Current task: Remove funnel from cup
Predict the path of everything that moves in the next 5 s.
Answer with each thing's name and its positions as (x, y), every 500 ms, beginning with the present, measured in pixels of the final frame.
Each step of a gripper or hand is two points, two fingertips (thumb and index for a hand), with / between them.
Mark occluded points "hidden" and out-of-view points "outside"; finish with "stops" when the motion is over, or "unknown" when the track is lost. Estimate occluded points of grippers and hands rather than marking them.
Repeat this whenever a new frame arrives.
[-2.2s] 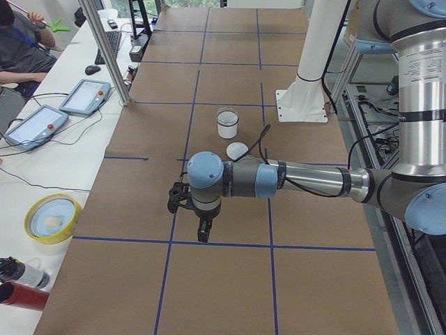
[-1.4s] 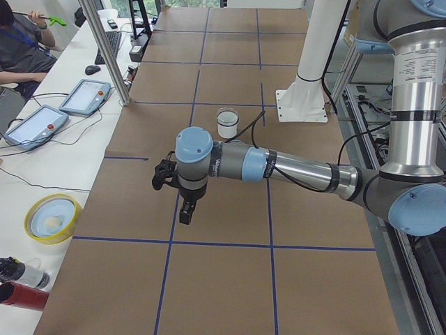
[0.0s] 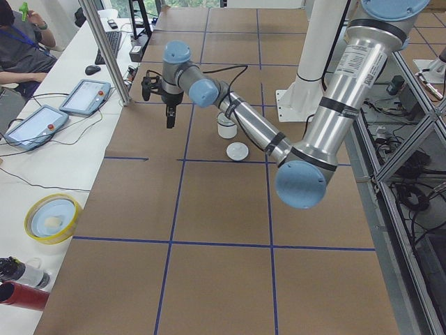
clear glass funnel: (227, 117) (227, 117) (227, 117) (227, 117) (227, 117) (218, 108) (192, 106) (161, 108) (159, 121) (158, 134) (157, 143)
person's hand: (31, 13)/(34, 13) (32, 14)/(38, 15) (33, 15)/(40, 17) (33, 14)/(40, 16) (33, 14)/(40, 16) (33, 14)/(40, 17) (33, 16)/(40, 18) (33, 17)/(40, 19) stops
robot's left gripper: (171, 126)/(171, 108) (203, 104)/(201, 92) (228, 109)/(225, 99) (231, 113)/(229, 104) (226, 113)/(226, 112) (217, 104)/(217, 103) (193, 87)/(193, 86) (156, 97)/(155, 96) (143, 120)/(142, 119) (149, 132)/(149, 131) (153, 136)/(150, 131)

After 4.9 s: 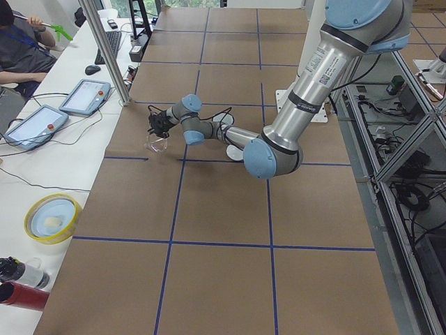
robot's left gripper: (152, 135)/(150, 132) (155, 134)/(150, 120) (175, 128)/(171, 110) (213, 134)/(212, 117) (233, 142)/(232, 127) (229, 145)/(228, 131) (232, 154)/(232, 140) (237, 155)/(237, 141) (239, 155)/(238, 142) stops

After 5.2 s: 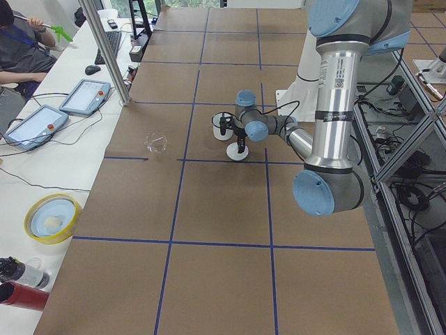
white round lid: (237, 151) (237, 151) (237, 151) (237, 149) (239, 142) (231, 130) (223, 119) (221, 114) (221, 115) stops
robot's left gripper: (240, 153)/(240, 143) (239, 153)/(239, 143) (239, 153)/(239, 143) (239, 151)/(239, 145) (242, 141)/(242, 136) (235, 118)/(234, 112) (225, 110)/(224, 106) (221, 114)/(221, 109) (223, 115)/(222, 110) stops

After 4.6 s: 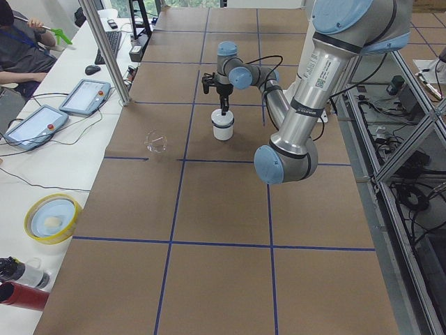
robot's left gripper: (224, 116)/(223, 111) (224, 117)/(223, 112) (225, 117)/(225, 112) (226, 117)/(225, 112) (226, 119)/(225, 108) (214, 115)/(215, 102) (189, 143)/(195, 126) (189, 210)/(194, 188) (205, 259)/(209, 231) (207, 260)/(207, 232) (200, 257)/(201, 229)

